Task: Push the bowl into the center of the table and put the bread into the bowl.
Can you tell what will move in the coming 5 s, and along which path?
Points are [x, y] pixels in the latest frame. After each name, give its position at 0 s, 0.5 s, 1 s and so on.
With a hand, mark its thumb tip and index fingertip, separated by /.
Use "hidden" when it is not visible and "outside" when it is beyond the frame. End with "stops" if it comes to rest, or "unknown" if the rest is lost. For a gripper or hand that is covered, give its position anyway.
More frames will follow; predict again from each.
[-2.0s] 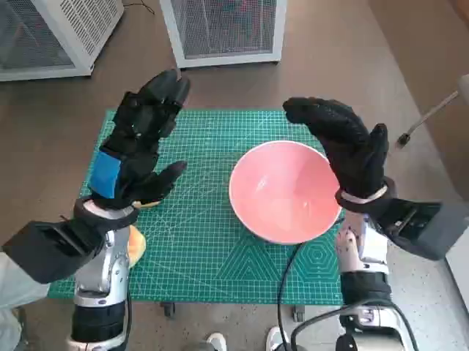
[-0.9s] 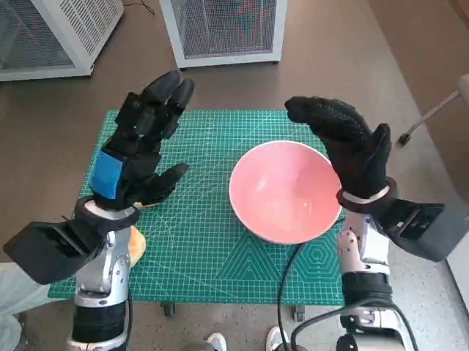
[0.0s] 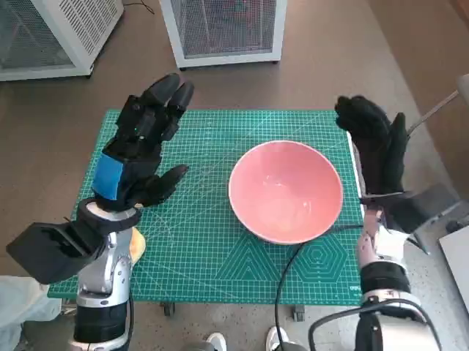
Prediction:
pink bowl: [286, 192] [286, 192] [286, 192] [281, 193] [267, 193] [254, 194] [235, 195] [226, 196] stops
hand on the left: [187, 167]/[191, 84] [187, 168]/[189, 86] [186, 170]/[188, 88] [182, 173]/[184, 92] [176, 176]/[176, 94] [170, 178]/[169, 96] [168, 181]/[167, 99] [165, 185]/[163, 102] [161, 186]/[155, 104] [155, 181]/[147, 99] [152, 179]/[140, 91]
hand on the right: [401, 114]/[340, 99] [401, 127]/[350, 122] [387, 145]/[341, 144] [370, 145]/[325, 146] [353, 137]/[307, 139] [335, 128]/[289, 132] [313, 118]/[268, 124] [301, 113]/[257, 122] [313, 106]/[264, 112] [347, 92]/[278, 84] [370, 114]/[283, 98]

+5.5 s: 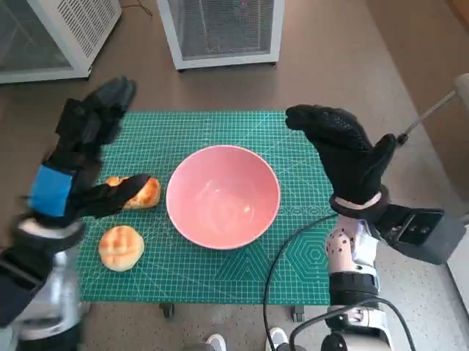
long bread roll: [133, 191] [133, 191] [133, 191] [133, 191] [133, 191] [133, 191] [133, 189] [135, 183] [140, 164] [174, 170] [204, 177]
hand on the left: [149, 177]/[132, 83] [126, 190]/[114, 97] [122, 199]/[118, 119] [126, 200]/[126, 139] [132, 201]/[136, 155] [140, 206]/[146, 164] [142, 205]/[145, 164] [143, 198]/[152, 163] [146, 184]/[159, 143] [178, 193]/[199, 150] [203, 201]/[230, 154]
hand on the right: [392, 136]/[288, 112] [392, 136]/[289, 112] [391, 135]/[289, 112] [392, 136]/[289, 113] [392, 138]/[291, 115] [395, 142]/[293, 118] [397, 145]/[294, 120] [395, 150]/[294, 124] stops

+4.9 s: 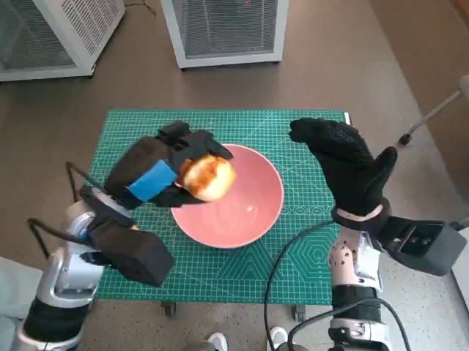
long bread roll: [201, 175] [218, 185] [235, 195] [229, 183] [219, 185] [232, 183] [239, 183] stops
hand on the left: [204, 200]/[231, 156] [197, 206]/[226, 148] [191, 212]/[221, 141] [144, 221]/[164, 136] [102, 252]/[109, 163] [109, 272]/[122, 189] [120, 284]/[140, 212] [127, 278]/[146, 222] [130, 267]/[149, 234] [129, 266]/[146, 241] [128, 253]/[145, 231]

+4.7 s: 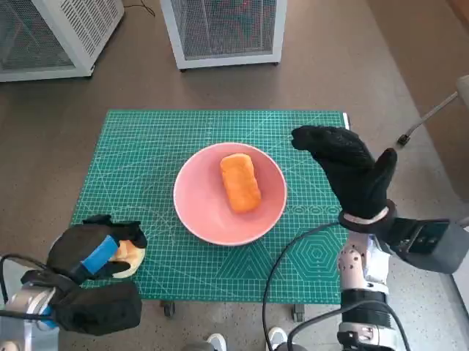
round bread bun: [122, 254] [122, 235] [140, 199] [179, 172] [218, 166] [215, 181] [212, 215] [236, 218] [221, 212] stops
hand on the left: [129, 266]/[145, 243] [128, 245]/[144, 223] [143, 209]/[163, 188] [181, 181]/[204, 163] [220, 174]/[244, 159] [217, 180]/[244, 160] [208, 184]/[240, 139] [186, 165]/[194, 83] [158, 140]/[135, 61] [161, 136]/[146, 53] [164, 133]/[157, 44]
hand on the right: [392, 150]/[293, 132] [391, 150]/[294, 132] [391, 150]/[294, 133] [393, 151]/[296, 133] [398, 152]/[300, 133] [400, 154]/[302, 134] [398, 154]/[300, 130] [396, 146]/[298, 118] [392, 118]/[292, 88] [399, 105]/[295, 76] [407, 92]/[298, 65]

